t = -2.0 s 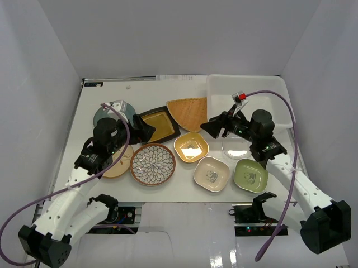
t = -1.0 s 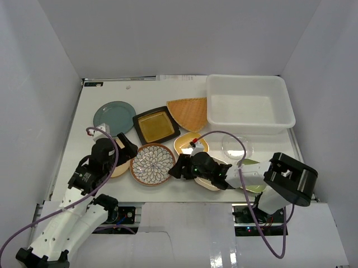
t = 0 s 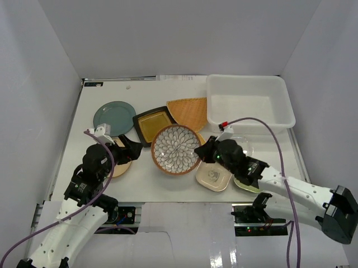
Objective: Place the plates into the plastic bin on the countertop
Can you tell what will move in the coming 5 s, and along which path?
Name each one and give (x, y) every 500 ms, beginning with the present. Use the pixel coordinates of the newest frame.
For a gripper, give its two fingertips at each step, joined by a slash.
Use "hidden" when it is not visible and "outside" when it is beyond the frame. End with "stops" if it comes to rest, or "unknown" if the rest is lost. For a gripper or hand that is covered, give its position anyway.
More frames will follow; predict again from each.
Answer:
flower-patterned round plate: (176, 150) (238, 111) (246, 106) stops
fan-shaped wicker plate: (189, 113) (189, 113) (189, 113) (189, 113) (190, 113) (190, 113) (175, 89) (177, 105) (192, 109) (220, 99) (236, 105)
robot's left gripper: (127, 147)/(142, 144) (138, 153)/(149, 147) (139, 144)/(151, 137) (158, 117)/(170, 112) (168, 109)/(175, 107) (171, 103)/(172, 103) (152, 86)/(153, 86) (153, 100)/(153, 99) (159, 108)/(159, 108) (135, 121)/(145, 114) (135, 135)/(145, 128)
robot's right gripper: (196, 149)/(196, 149) (262, 110)/(262, 110) (258, 115)/(258, 116) (251, 100)/(263, 112) (246, 97)/(258, 106) (238, 101)/(250, 109) (210, 101)/(224, 100) (199, 103)/(209, 102) (200, 102)/(200, 102) (253, 86)/(253, 87) (261, 103)/(262, 105)

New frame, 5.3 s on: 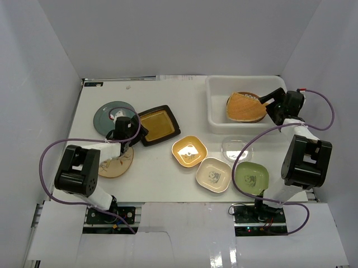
black and amber square plate: (157, 126) (157, 126) (158, 128) (151, 128) (151, 133) (157, 137) (158, 137) (158, 137) (159, 136) (161, 136) (160, 132)
yellow square dish: (190, 151) (190, 151) (190, 151) (190, 151) (195, 150) (205, 146) (205, 145) (207, 144) (209, 144) stops
robot's left gripper: (138, 137)/(147, 130) (143, 133)/(145, 131) (143, 133)/(144, 132) (135, 119)/(135, 118) (136, 127)/(137, 126) (138, 139)/(139, 139) (135, 133)/(143, 128) (139, 132)/(147, 128) (143, 136)/(147, 134) (148, 137)/(148, 137) (144, 136)/(145, 136)
robot's right gripper: (261, 99)/(269, 111) (263, 93)/(271, 105) (233, 107)/(243, 113) (190, 116)/(200, 114) (156, 140)/(168, 136) (156, 138)/(170, 135) (158, 137)/(172, 133) (165, 134)/(178, 129) (168, 135)/(180, 132) (169, 128)/(179, 127) (162, 125)/(175, 123)

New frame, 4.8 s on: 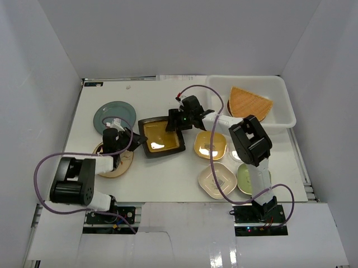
black and amber square plate: (162, 137) (161, 126) (166, 116) (212, 94) (243, 102) stops
teal round plate: (115, 118) (115, 118) (115, 118) (115, 118) (115, 118) (115, 118) (115, 118) (115, 118) (115, 118) (120, 117) (124, 116)
robot's left gripper: (147, 138)/(147, 138) (141, 129)/(141, 129) (147, 119)/(147, 119) (131, 124)/(142, 121) (135, 139)/(149, 139) (135, 136)/(149, 136) (129, 130)/(144, 125) (94, 136)/(102, 124) (96, 132)/(102, 122) (103, 122)/(103, 122) (110, 123)/(110, 123)
robot's right gripper: (166, 130)/(177, 128) (160, 117)/(173, 114) (176, 119)/(177, 119) (234, 91)/(236, 92) (249, 106)/(250, 108) (253, 99)/(268, 106) (230, 99)/(239, 101) (160, 163)/(165, 160) (155, 177)/(159, 173) (154, 171)/(159, 166) (158, 132)/(170, 127)

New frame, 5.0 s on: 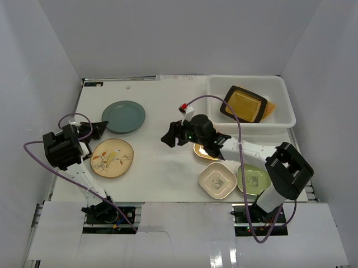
teal round plate: (124, 117) (131, 112) (150, 112) (185, 104) (246, 104) stops
tan bird-patterned plate: (112, 158) (112, 158) (112, 158) (112, 158) (112, 158) (112, 158) (112, 158) (112, 158) (110, 160) (177, 113) (235, 103)
robot's left gripper: (107, 121)/(107, 121) (114, 120)/(114, 120) (129, 117)/(129, 117) (135, 119)/(142, 118) (155, 143)/(163, 152) (147, 142)/(160, 148) (131, 137)/(147, 139) (112, 130)/(130, 129) (113, 130)/(131, 128) (114, 130)/(132, 129) (136, 136)/(151, 135)
robot's right gripper: (161, 139)/(170, 135) (156, 112)/(169, 113) (160, 109)/(162, 109) (206, 97)/(206, 97) (258, 106)/(258, 107) (256, 105)/(270, 113) (224, 98)/(242, 101) (141, 156)/(151, 154) (128, 156)/(129, 156) (181, 122)/(182, 122) (269, 107)/(270, 107)

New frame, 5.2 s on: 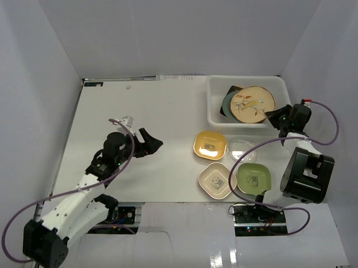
yellow square dish: (210, 145) (210, 145) (206, 144) (192, 141) (185, 137) (180, 130) (180, 126) (186, 124) (208, 114) (235, 100) (253, 93)
green square dish: (254, 179) (254, 179) (254, 179) (253, 179) (238, 179) (221, 172) (232, 137) (249, 107) (251, 106) stops
beige square dish: (218, 180) (218, 180) (218, 180) (217, 180) (203, 182) (193, 184) stops
robot's left gripper: (149, 145)/(162, 142) (180, 143)/(195, 143) (193, 143)/(193, 143) (177, 140)/(177, 140) (169, 136)/(169, 136) (163, 133)/(163, 133) (162, 129)/(162, 129) (171, 126)/(171, 126) (186, 115)/(186, 115) (222, 99)/(222, 99) (236, 94)/(236, 94)
robot's right gripper: (267, 113)/(267, 113) (263, 106)/(275, 117) (239, 143)/(251, 150) (235, 164)/(243, 169) (220, 172)/(222, 172) (205, 167)/(205, 167) (211, 141)/(211, 141) (242, 93)/(242, 93) (233, 89)/(247, 91) (248, 108)/(248, 108) (250, 126)/(251, 126)

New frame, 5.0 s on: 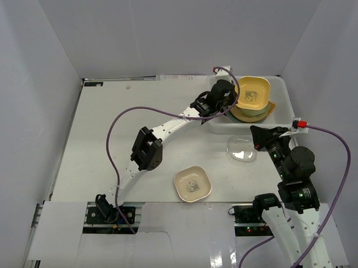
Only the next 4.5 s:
yellow square dish: (252, 93) (256, 100) (252, 103) stops
beige square dish: (192, 184) (192, 184) (192, 184) (192, 184) (192, 184) (192, 184) (192, 182) (212, 153) (238, 117) (252, 97)
clear glass dish: (243, 149) (243, 149) (243, 149) (243, 149) (242, 149) (236, 149) (236, 133) (256, 110) (274, 103) (276, 104)
robot's left gripper: (236, 94)/(236, 94) (236, 97)/(245, 96) (205, 100)/(220, 102) (159, 175)/(175, 174) (159, 183)/(174, 182) (164, 181)/(179, 181) (177, 179)/(177, 179) (189, 156)/(189, 156) (230, 103)/(230, 103) (237, 93)/(237, 93)
robot's right gripper: (251, 125)/(251, 125) (246, 131)/(246, 131) (229, 141)/(235, 142) (226, 152)/(236, 152) (222, 154)/(231, 154) (225, 153)/(225, 153) (226, 134)/(226, 134) (244, 117)/(244, 117) (273, 105)/(274, 105) (269, 110)/(269, 110)

